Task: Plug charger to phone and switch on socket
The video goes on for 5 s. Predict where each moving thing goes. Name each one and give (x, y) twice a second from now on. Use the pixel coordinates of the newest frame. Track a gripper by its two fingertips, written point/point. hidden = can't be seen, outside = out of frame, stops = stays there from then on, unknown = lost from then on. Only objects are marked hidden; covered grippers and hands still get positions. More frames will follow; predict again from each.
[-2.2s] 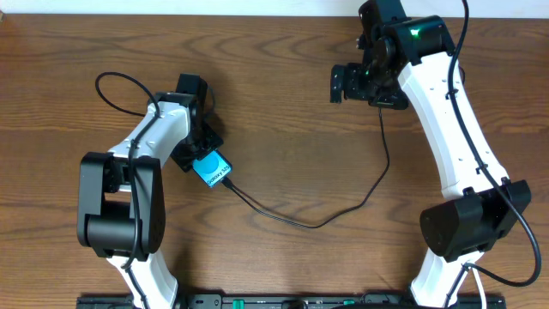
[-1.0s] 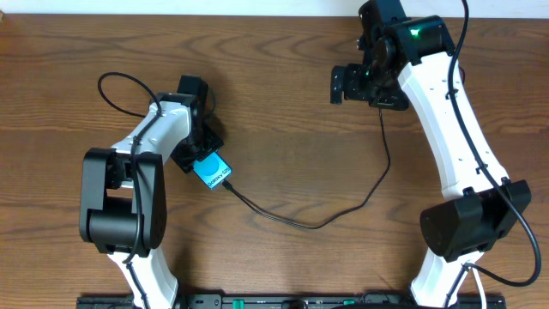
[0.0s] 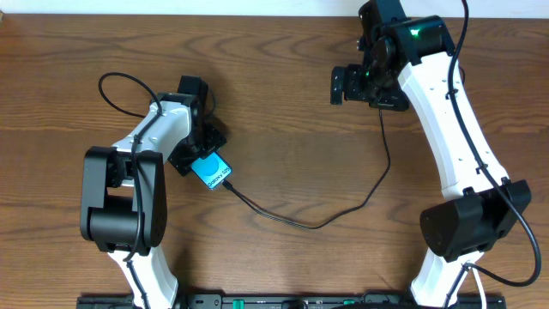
robot's left gripper: (190, 170)/(216, 150) (189, 170)/(218, 148) (186, 162)/(218, 137) (173, 135)/(208, 108) (156, 135)/(194, 107) (154, 140)/(192, 112) stops
robot's right gripper: (335, 100)/(379, 106) (335, 101)/(379, 107) (335, 101)/(380, 107) (336, 102)/(381, 108) (376, 93)/(419, 109) (438, 87)/(482, 114) (501, 98)/(539, 133) (475, 112)/(502, 141) (479, 100)/(504, 129) (483, 82)/(501, 113) (473, 87)/(487, 118)

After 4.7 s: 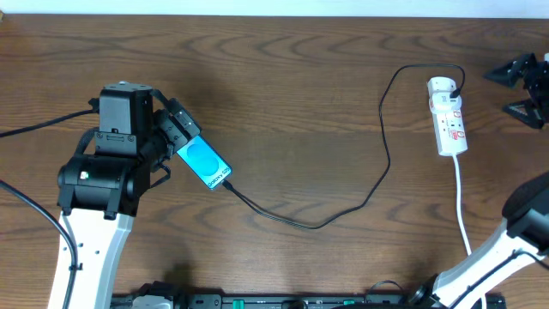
robot's right gripper: (486, 76)/(504, 108) (467, 88)/(481, 117) (469, 82)/(483, 110) (470, 80)/(486, 108) (464, 85)/(478, 112) (449, 78)/(466, 102) (449, 79)/(467, 102) (448, 82)/(466, 105) (446, 86)/(463, 108) stops

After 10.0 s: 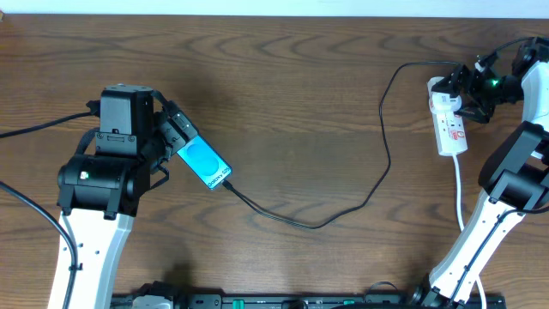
robot's left gripper: (146, 143)/(186, 115) (146, 143)/(186, 115) (146, 143)/(186, 115) (146, 143)/(186, 115) (146, 143)/(186, 115) (146, 143)/(186, 115) (146, 143)/(186, 115) (146, 142)/(186, 114) (147, 135)/(185, 104) stops
robot's right gripper: (432, 90)/(454, 113) (433, 90)/(454, 113) (436, 91)/(455, 114) (437, 91)/(457, 115) (440, 93)/(460, 117) (443, 94)/(462, 120) (466, 72)/(490, 99) (500, 47)/(534, 71) (495, 35)/(547, 50) (464, 37)/(523, 47) (466, 37)/(527, 47)

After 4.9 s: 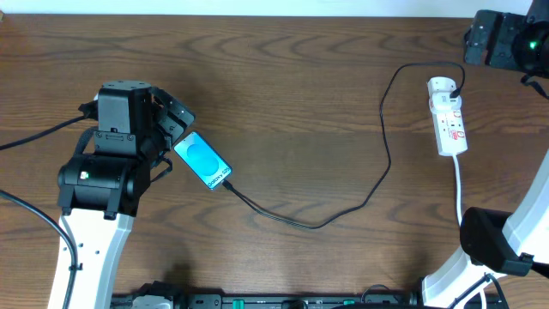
robot's left gripper: (150, 136)/(182, 101) (150, 137)/(182, 101) (150, 137)/(182, 101) (150, 139)/(182, 103) (134, 154)/(169, 119) (120, 156)/(165, 142) (123, 154)/(176, 158) (129, 168)/(181, 174) (142, 174)/(189, 180) stops

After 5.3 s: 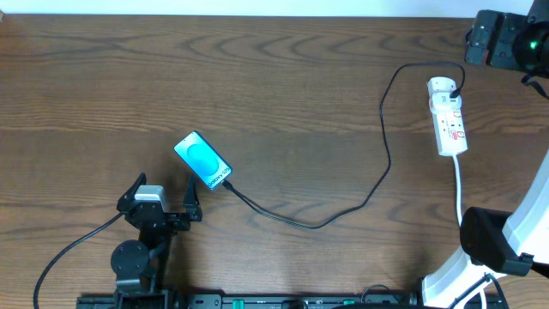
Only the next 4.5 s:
robot's right gripper: (467, 37)/(528, 47) (467, 37)/(528, 47) (467, 36)/(528, 46) (450, 15)/(511, 20) (431, 65)/(487, 69) (425, 112)/(481, 113) (416, 146)/(469, 146) (407, 166)/(457, 166) (399, 175)/(446, 175) (400, 175)/(446, 175)

